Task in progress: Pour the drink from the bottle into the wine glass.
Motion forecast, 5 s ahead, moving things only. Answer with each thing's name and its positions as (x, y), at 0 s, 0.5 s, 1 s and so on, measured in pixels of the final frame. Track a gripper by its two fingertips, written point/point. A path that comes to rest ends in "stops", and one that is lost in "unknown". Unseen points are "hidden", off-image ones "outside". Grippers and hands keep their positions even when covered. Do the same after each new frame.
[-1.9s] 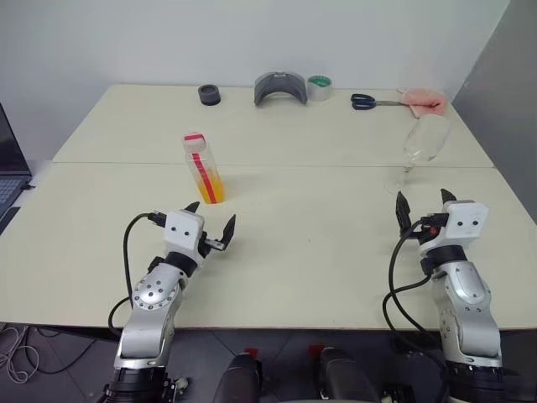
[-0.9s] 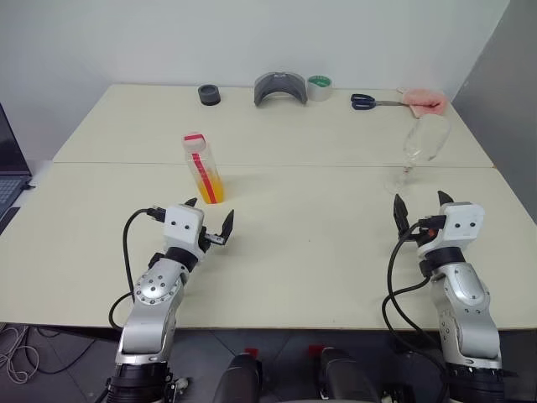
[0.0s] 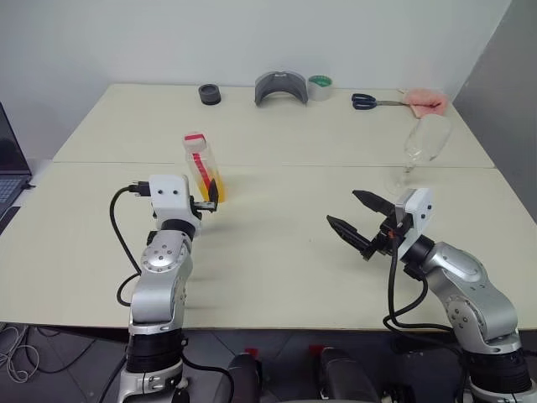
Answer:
clear bottle with orange drink: (204, 170) (204, 170) (204, 170) (204, 170) (204, 170) (204, 170) (202, 172) (238, 183) (299, 197) (321, 220) (318, 221)
bottle cap with red stripe: (194, 141) (194, 141) (194, 141) (194, 141) (194, 141) (194, 141) (192, 142) (233, 153) (300, 168) (327, 194) (324, 195)
left gripper: (169, 178)/(213, 178) (175, 172)/(218, 173) (178, 161)/(219, 162) (181, 155)/(222, 155) (181, 150)/(221, 150) (184, 149)/(217, 148) (185, 150)/(211, 149) (227, 160)/(251, 163) (302, 173)/(319, 187) (333, 201)/(339, 223) (332, 200)/(337, 223)
right gripper: (326, 216)/(352, 191) (319, 227)/(342, 199) (314, 228)/(336, 200) (312, 225)/(334, 196) (312, 224)/(334, 195) (312, 223)/(333, 194) (311, 223)/(333, 194) (316, 219)/(339, 188) (315, 207)/(343, 176) (310, 200)/(340, 172) (304, 198)/(332, 169)

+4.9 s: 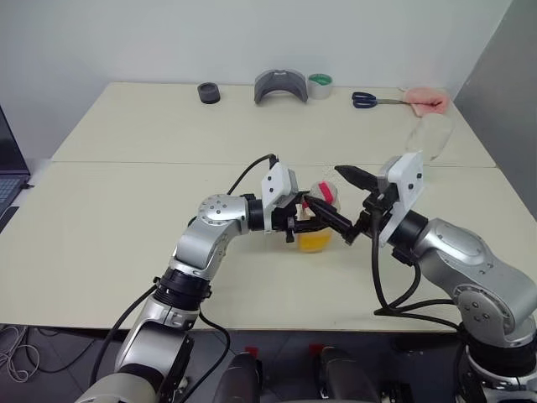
clear bottle with orange drink: (318, 220) (318, 223) (319, 227) (321, 220) (324, 213) (324, 213) (325, 213) (329, 214) (332, 214) (332, 212) (332, 209)
bottle cap with red stripe: (324, 194) (324, 199) (325, 205) (327, 196) (329, 187) (330, 188) (331, 188) (332, 189) (333, 189) (335, 187) (337, 185)
left gripper: (331, 199)/(336, 222) (334, 204)/(339, 226) (336, 208)/(341, 231) (337, 201)/(343, 223) (337, 194)/(344, 215) (338, 195)/(345, 216) (340, 196)/(347, 217) (343, 196)/(349, 218) (345, 196)/(351, 218) (347, 193)/(352, 214) (348, 190)/(354, 211)
right gripper: (304, 196)/(334, 167) (308, 206)/(326, 178) (311, 215)/(317, 188) (318, 210)/(335, 183) (317, 198)/(353, 173) (309, 191)/(347, 167) (307, 191)/(339, 167) (312, 196)/(329, 172) (320, 200)/(328, 174) (326, 198)/(352, 171) (319, 196)/(356, 172)

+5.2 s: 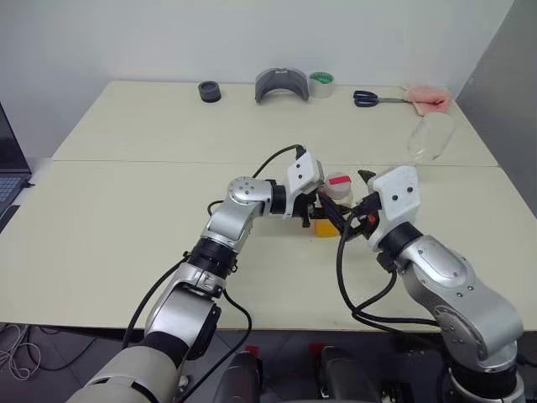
clear bottle with orange drink: (332, 208) (332, 208) (332, 207) (329, 214) (326, 218) (325, 218) (324, 219) stops
bottle cap with red stripe: (338, 185) (338, 185) (338, 184) (331, 190) (328, 194) (327, 194) stops
left gripper: (348, 190)/(354, 211) (348, 190)/(354, 211) (348, 190)/(354, 211) (345, 198)/(348, 219) (343, 202)/(345, 224) (342, 203)/(343, 225) (341, 204)/(342, 226) stops
right gripper: (319, 192)/(357, 171) (318, 186)/(357, 167) (321, 183)/(342, 171) (306, 209)/(324, 179) (303, 216)/(324, 177) (309, 210)/(332, 172) (314, 204)/(341, 166) (318, 204)/(344, 166) (323, 205)/(349, 167) (330, 205)/(357, 168) (334, 202)/(362, 165)

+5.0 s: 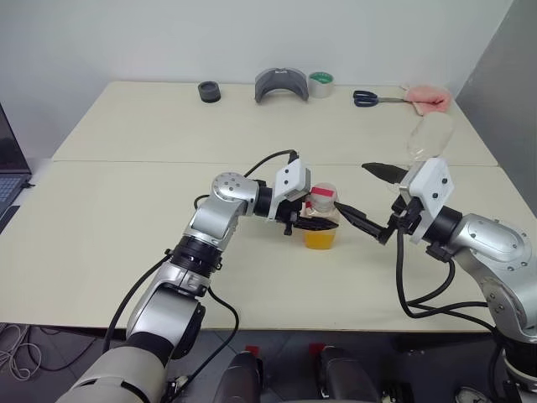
right gripper: (334, 202)/(362, 165) (334, 204)/(361, 167) (335, 203)/(363, 167) (330, 208)/(356, 169) (318, 211)/(342, 168) (313, 204)/(339, 163) (315, 205)/(341, 165) (316, 206)/(342, 166) (316, 207)/(341, 168) (314, 205)/(335, 172) (311, 202)/(328, 176)

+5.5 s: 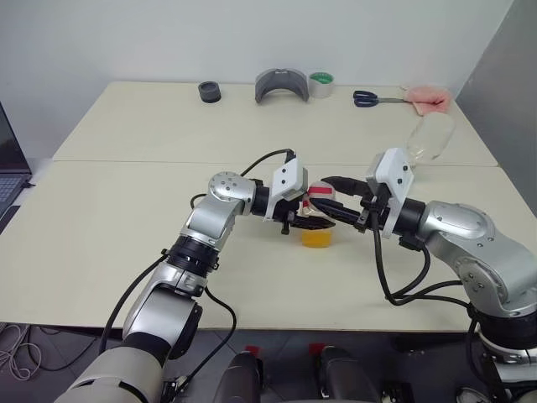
clear bottle with orange drink: (318, 217) (310, 208) (299, 197) (289, 186) (196, 160) (186, 160) (185, 159) (186, 159) (188, 159) (185, 159) (181, 160)
bottle cap with red stripe: (321, 194) (342, 211) (368, 236) (394, 262) hidden hidden hidden hidden hidden hidden (400, 257)
left gripper: (334, 202)/(336, 224) (323, 192)/(327, 212) (309, 180)/(317, 198) (295, 169)/(307, 185) (186, 144)/(209, 148) (171, 145)/(194, 146) (162, 151)/(201, 154) (158, 168)/(198, 172) (154, 184)/(194, 190) (206, 181)/(237, 200) (268, 174)/(286, 207)
right gripper: (309, 199)/(321, 180) (323, 207)/(338, 183) (339, 220)/(358, 193) (355, 233)/(378, 203) (258, 207)/(277, 172) (243, 205)/(262, 171) (243, 204)/(261, 170) (268, 215)/(289, 184) (294, 226)/(317, 198) (335, 207)/(365, 192) (375, 169)/(412, 166)

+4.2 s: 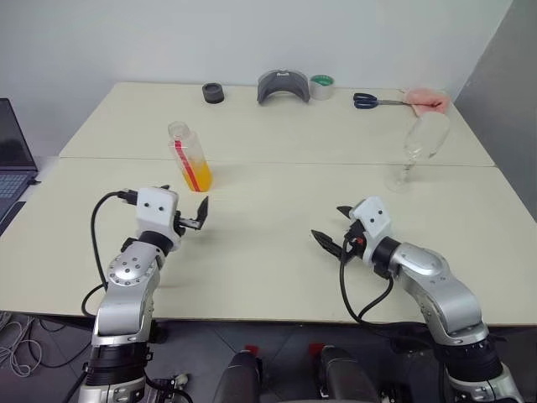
clear bottle with orange drink: (188, 159) (184, 159) (179, 160) (172, 162) (172, 161) (176, 160) (176, 160) (176, 160) (176, 160) (180, 160) (185, 159)
clear wine glass: (419, 153) (415, 149) (412, 146) (382, 149) (307, 160) (280, 168) (270, 173) (274, 171) (274, 171) (277, 171) (280, 171)
left gripper: (169, 186)/(208, 196) (231, 178)/(257, 203) (268, 174)/(286, 207) (255, 171)/(275, 203) (226, 170)/(250, 199) (219, 168)/(244, 197) (217, 164)/(244, 192) (217, 160)/(244, 189) (210, 167)/(239, 191) (176, 189)/(210, 201) (149, 183)/(186, 188)
right gripper: (311, 230)/(336, 207) (351, 192)/(384, 182) (382, 166)/(410, 164) (364, 166)/(377, 164) (291, 177)/(299, 174) (269, 187)/(276, 183) (261, 195)/(272, 187) (264, 204)/(288, 184) (292, 222)/(309, 198) (297, 247)/(310, 212) (289, 251)/(300, 212)

